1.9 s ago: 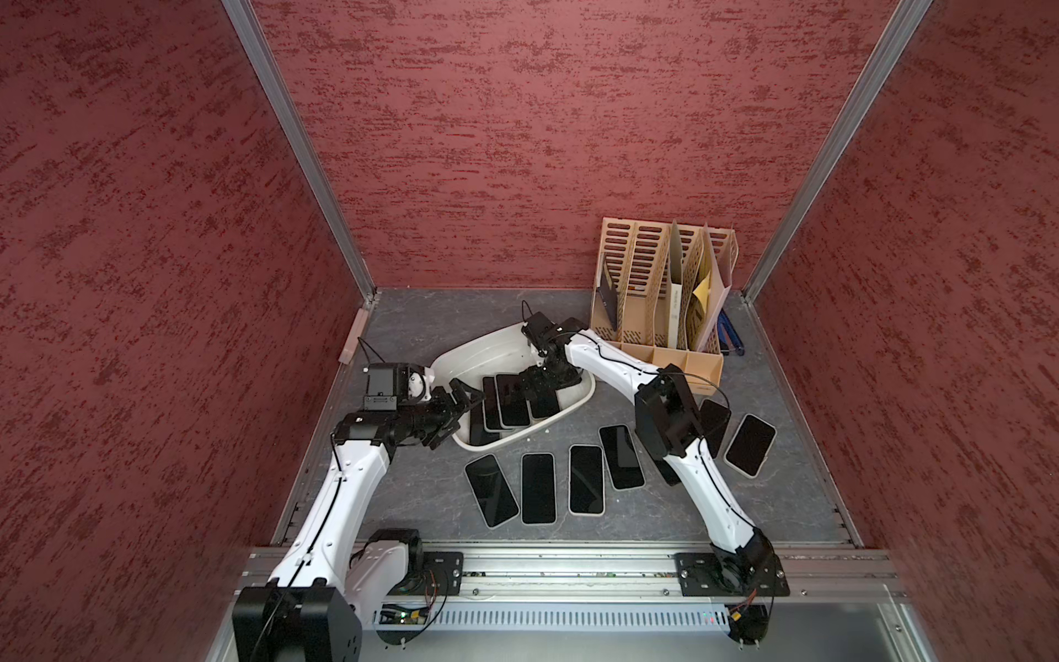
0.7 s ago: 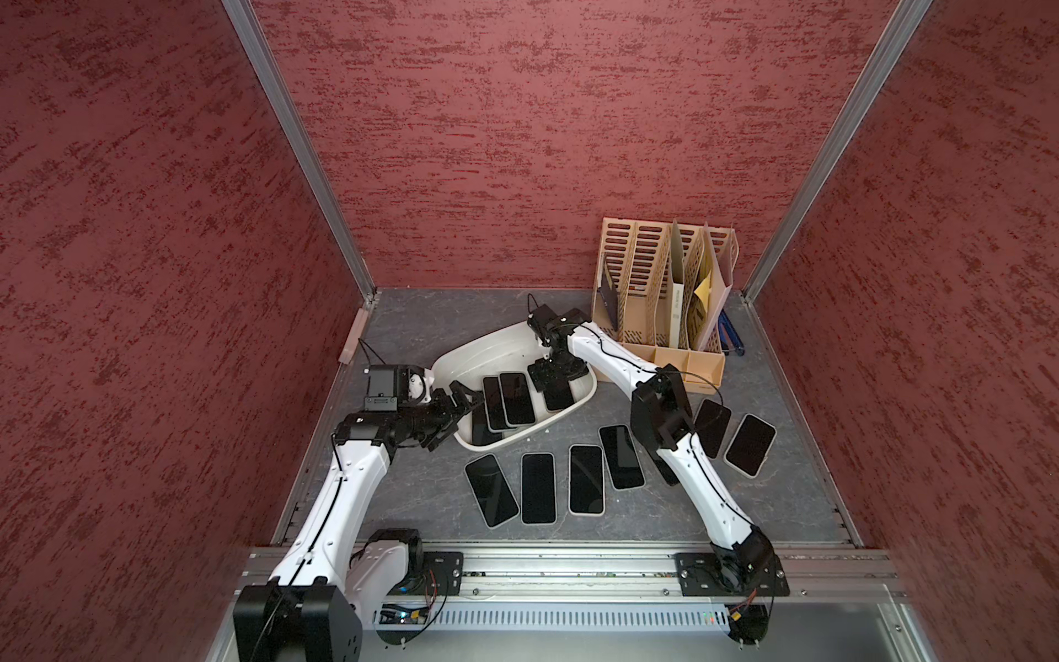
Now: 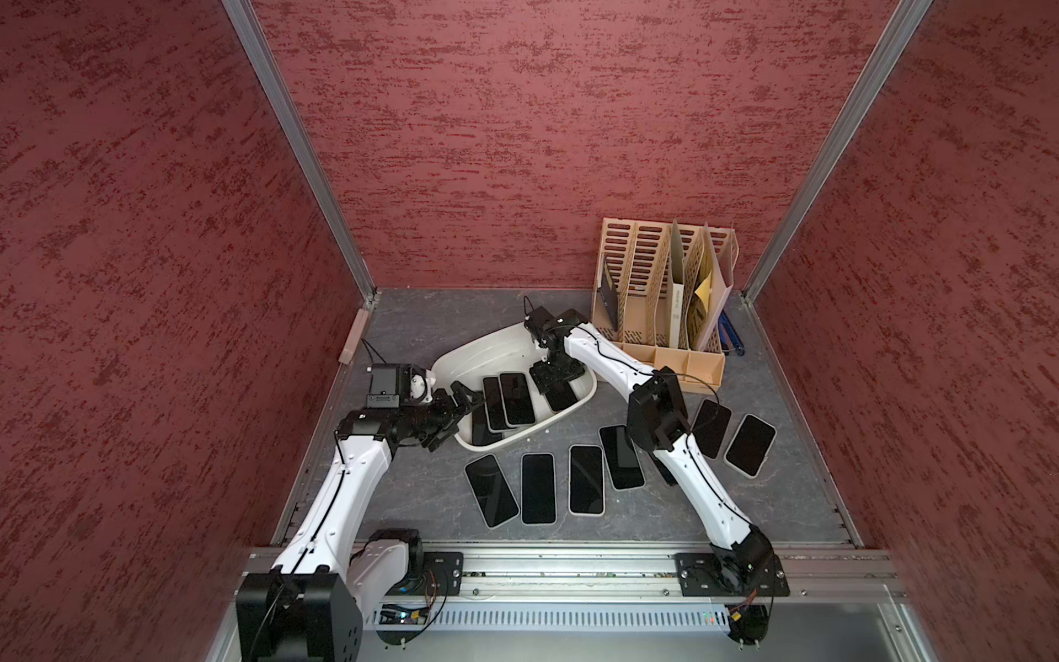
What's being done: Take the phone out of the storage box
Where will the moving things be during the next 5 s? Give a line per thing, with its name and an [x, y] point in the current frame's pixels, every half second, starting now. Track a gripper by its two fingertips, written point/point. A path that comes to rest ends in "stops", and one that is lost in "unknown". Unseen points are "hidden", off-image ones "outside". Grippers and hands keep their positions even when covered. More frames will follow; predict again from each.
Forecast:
black phone with pink edge: [556, 387] [538, 368] [575, 374] [669, 412] [627, 423] [557, 398] [528, 392] [492, 403] [430, 443] [430, 434] [440, 413]
robot's left gripper: [458, 427]/[483, 399] [460, 422]/[484, 394] [476, 403]/[497, 378] [507, 394]/[530, 373] [492, 397]/[515, 375] [522, 415]/[539, 402] [526, 412]/[533, 407] [486, 407]/[489, 404] [437, 461]/[440, 457] [437, 453]/[440, 447] [443, 430]/[446, 426]
robot's right gripper: [542, 392]/[567, 381] [526, 380]/[552, 373] [536, 366]/[562, 365] [650, 403]/[682, 412] [618, 424]/[649, 431] [530, 391]/[560, 394] [512, 393]/[543, 396] [493, 378]/[531, 380] [495, 399]/[530, 390] [504, 406]/[537, 395] [505, 405]/[536, 393]

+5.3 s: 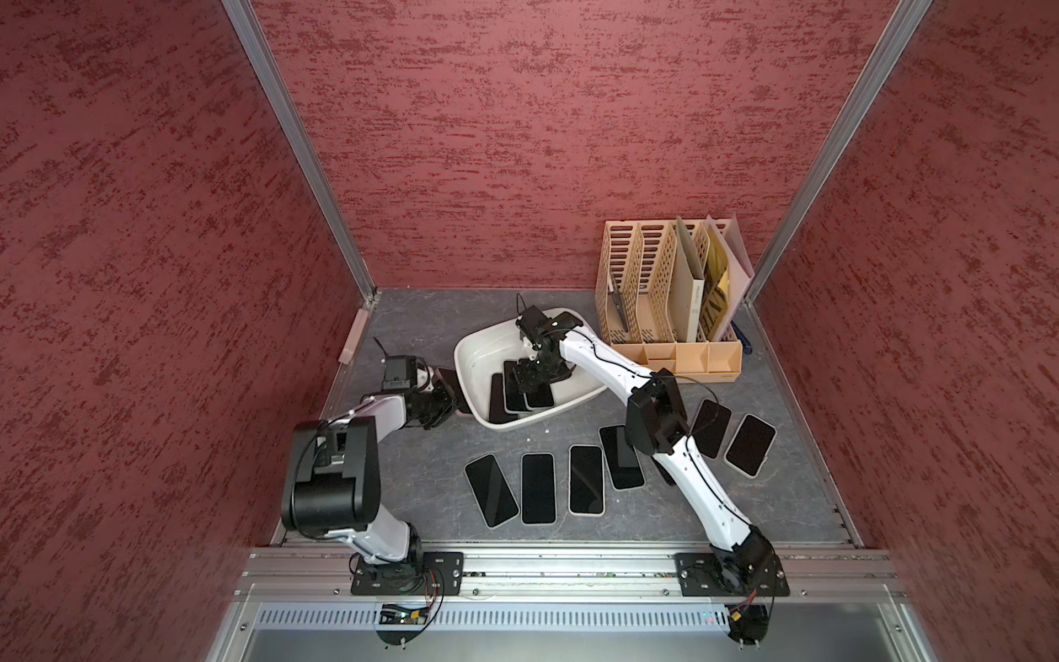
black phone with silver edge: [536, 384] [549, 373] [552, 371] [561, 369] [570, 365] stops
black phone with white edge: [516, 387] [530, 375] [531, 374] [535, 374] stops
robot's left gripper: [462, 405]/[465, 401] [469, 399]/[481, 385] [447, 413]/[471, 385] [447, 411]/[475, 384] [454, 395]/[482, 370] [456, 394]/[484, 369] [457, 394]/[485, 369] [457, 400]/[484, 374] [454, 403]/[480, 375] [459, 405]/[485, 378] [463, 405]/[489, 379]
robot's right gripper: [522, 391]/[551, 381] [536, 379]/[560, 372] [534, 377]/[563, 369] [550, 373]/[582, 366] [557, 372]/[586, 364] [566, 357]/[596, 357] [561, 360]/[593, 357] [559, 364]/[589, 356] [562, 372]/[590, 361] stops

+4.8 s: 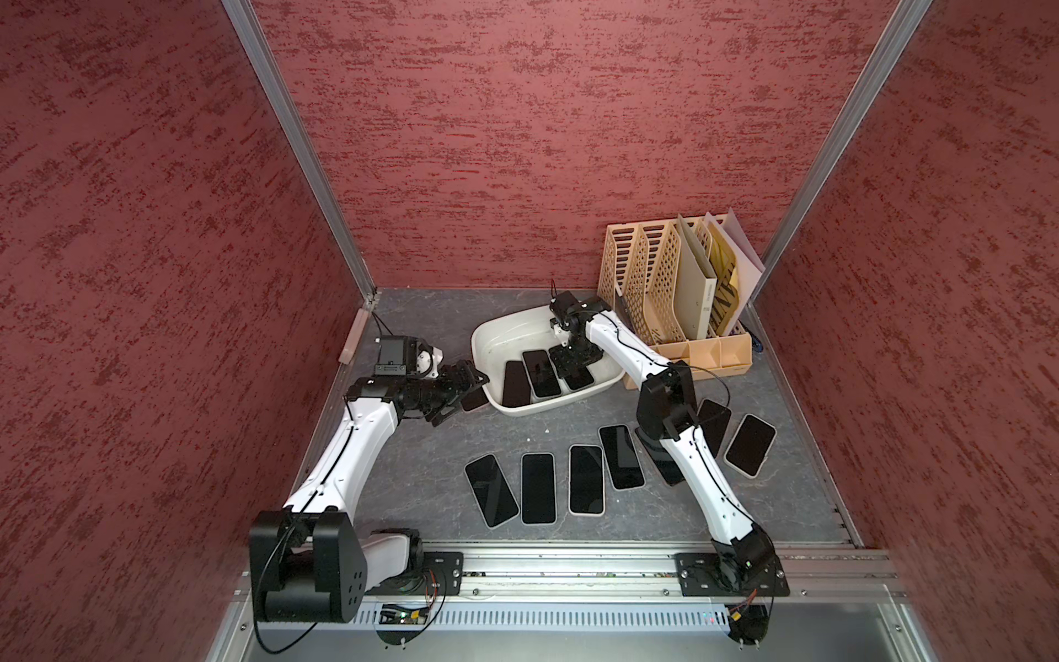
black phone with silver edge: [572, 366] [564, 360] [555, 353] [544, 352] [512, 364] [460, 402] [439, 413] stops
black phone with white edge: [541, 372] [541, 373] [541, 374] [541, 374] [541, 374] [541, 374] [542, 374] [543, 374] [550, 371] [564, 365] [562, 363]
robot's left gripper: [462, 405]/[488, 379] [477, 394]/[502, 372] [518, 389]/[546, 373] [530, 372]/[550, 364] [531, 379]/[535, 377] [450, 419]/[453, 415] [449, 425]/[452, 421] [450, 421]/[463, 404] [430, 432]/[453, 401] [435, 425]/[458, 395] [463, 408]/[489, 384]
robot's right gripper: [562, 378]/[584, 367] [559, 367]/[583, 368] [545, 357]/[566, 367] [528, 349]/[550, 360] [514, 358]/[543, 370] [519, 353]/[553, 352] [532, 379]/[565, 371] [526, 376]/[558, 368] [536, 373]/[567, 366] [551, 366]/[582, 363] [552, 367]/[577, 364]

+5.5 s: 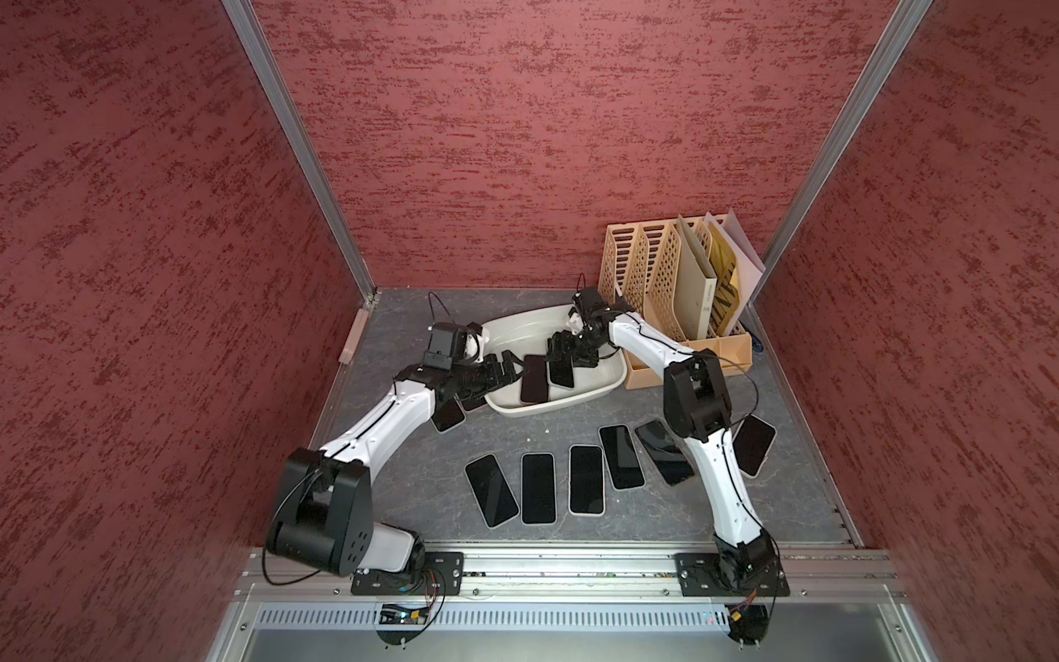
black phone with white edge: [561, 361] [553, 347] [544, 353] [434, 387] [419, 412] [416, 413] [417, 413] [415, 417] stops
robot's left gripper: [500, 382]/[528, 369] [530, 362]/[552, 354] [542, 362]/[546, 360] [440, 396]/[443, 392] [425, 420]/[428, 415] [416, 422]/[419, 418] [420, 423]/[426, 416] [410, 433]/[433, 403] [419, 419]/[446, 392] [429, 403]/[461, 380] [460, 368]/[495, 352]
robot's right gripper: [547, 358]/[571, 364] [539, 337]/[561, 348] [531, 344]/[557, 357] [525, 335]/[555, 345] [516, 366]/[550, 369] [520, 371]/[554, 373] [522, 374]/[555, 375] [525, 371]/[559, 370] [523, 373]/[557, 371] [518, 372]/[552, 367] [529, 380]/[563, 370]

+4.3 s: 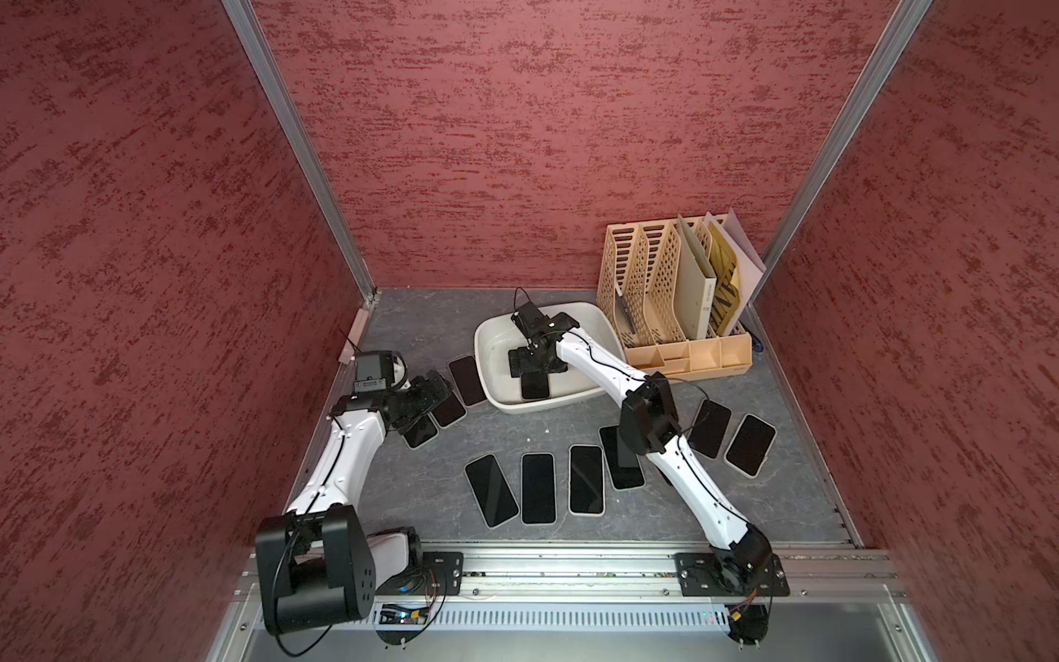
dark black phone: [534, 376] [534, 376] [558, 374] [559, 374] [559, 374] [556, 375] [553, 376] [553, 376] [555, 375] [567, 370] [582, 365]
robot's left gripper: [422, 411]/[452, 386] [449, 386]/[482, 367] [461, 378]/[495, 362] [451, 384]/[487, 368] [444, 390]/[481, 374] [453, 390]/[487, 372] [461, 390]/[494, 372] [460, 391]/[493, 375] [461, 391]/[493, 375] [474, 393]/[503, 374] [503, 379]/[532, 362]
robot's right gripper: [516, 371]/[551, 368] [522, 377]/[555, 368] [547, 382]/[580, 373] [541, 378]/[571, 363] [537, 375]/[565, 360] [546, 371]/[564, 365] [535, 374]/[565, 366] [529, 374]/[559, 363] [540, 379]/[562, 367] [550, 369]/[575, 365] [570, 361]/[596, 360]

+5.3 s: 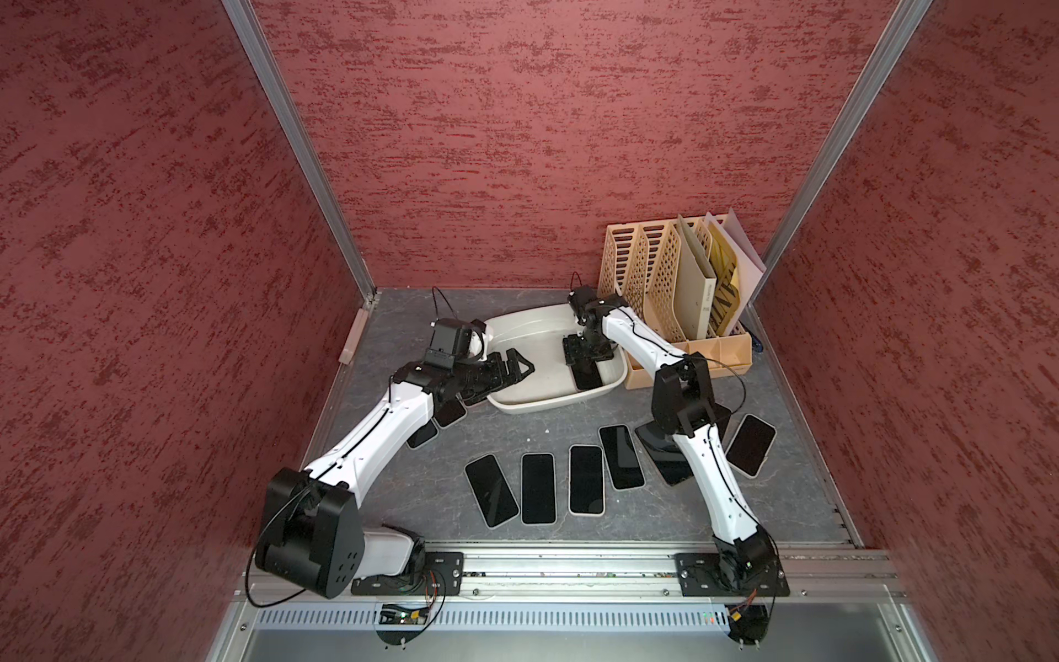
dark black phone: [584, 366] [589, 367] [578, 361] [557, 348] [553, 335] [496, 334] [429, 341] stops
robot's left gripper: [503, 382]/[533, 368] [498, 391]/[530, 379] [505, 382]/[536, 376] [525, 358]/[553, 353] [551, 355]/[554, 354] [502, 356]/[505, 354] [440, 355]/[443, 352] [429, 347]/[432, 342] [423, 372]/[435, 355] [402, 388]/[427, 364] [414, 397]/[449, 386]
robot's right gripper: [572, 363]/[598, 360] [576, 364]/[602, 361] [562, 353]/[587, 357] [546, 332]/[567, 344] [541, 321]/[561, 334] [539, 318]/[566, 335] [558, 341]/[586, 354] [575, 352]/[606, 359] [589, 363]/[622, 368] [640, 370]/[677, 376] [670, 377]/[708, 378]

